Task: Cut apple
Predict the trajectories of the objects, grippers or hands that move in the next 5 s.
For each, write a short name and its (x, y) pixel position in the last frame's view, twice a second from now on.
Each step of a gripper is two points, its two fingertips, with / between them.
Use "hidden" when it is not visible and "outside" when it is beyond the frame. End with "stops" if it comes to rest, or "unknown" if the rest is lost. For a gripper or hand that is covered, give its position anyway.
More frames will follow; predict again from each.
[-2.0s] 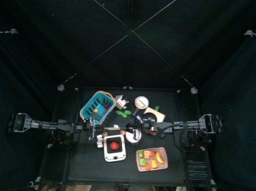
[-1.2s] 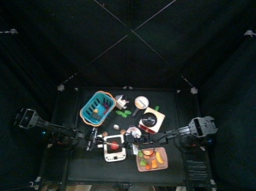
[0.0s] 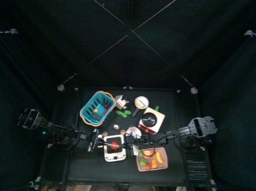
robot's right gripper: (123, 150)/(123, 147) (123, 150)/(123, 147) (123, 151)/(123, 147) (123, 150)/(123, 147) (123, 150)/(123, 147) (123, 148)/(122, 145) (123, 147)/(122, 144) stops

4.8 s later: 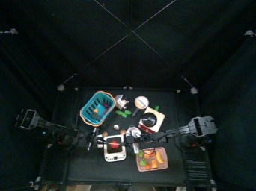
red toy apple half: (114, 146) (114, 146) (114, 146) (114, 146) (114, 146) (114, 146) (116, 143) (117, 141) (118, 140) (118, 143) (117, 144)
red toy apple half: (114, 143) (114, 143) (114, 143) (114, 143) (114, 143) (114, 142) (116, 140) (117, 138) (117, 138) (117, 140) (117, 142)
toy knife: (110, 143) (111, 144) (111, 144) (111, 144) (111, 144) (111, 144) (112, 143) (112, 143) (111, 139) (110, 137) (111, 137)
robot's left gripper: (107, 141)/(106, 144) (108, 142)/(107, 144) (108, 142)/(107, 144) (108, 142)/(107, 144) (108, 141)/(107, 144) (108, 141)/(107, 144) (108, 141)/(107, 144) (108, 141)/(108, 144) (108, 139)/(107, 142) (108, 135)/(107, 138) (108, 136)/(107, 139)
robot's right gripper: (123, 145)/(122, 142) (123, 145)/(122, 142) (123, 145)/(122, 142) (123, 146)/(122, 143) (123, 147)/(122, 143) (123, 147)/(122, 144) (123, 147)/(122, 144) (123, 146)/(122, 142) (122, 143)/(122, 140) (122, 137)/(122, 135) (122, 138)/(122, 135)

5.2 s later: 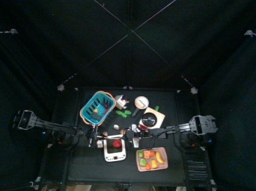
robot's left gripper: (108, 138)/(107, 141) (108, 138)/(107, 141) (107, 140)/(107, 142) (109, 142)/(109, 145) (109, 143)/(109, 145) (109, 143)/(109, 146) (109, 143)/(109, 146) (110, 144)/(109, 146) (110, 144)/(110, 146) (110, 143)/(110, 146) (111, 142)/(111, 144)

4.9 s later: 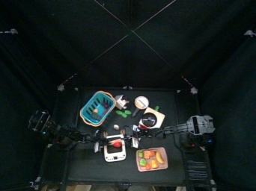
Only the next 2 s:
red toy apple half: (117, 142) (117, 142) (117, 141) (108, 126) (110, 121)
small white shaker: (116, 127) (116, 127) (116, 127) (119, 117) (118, 116)

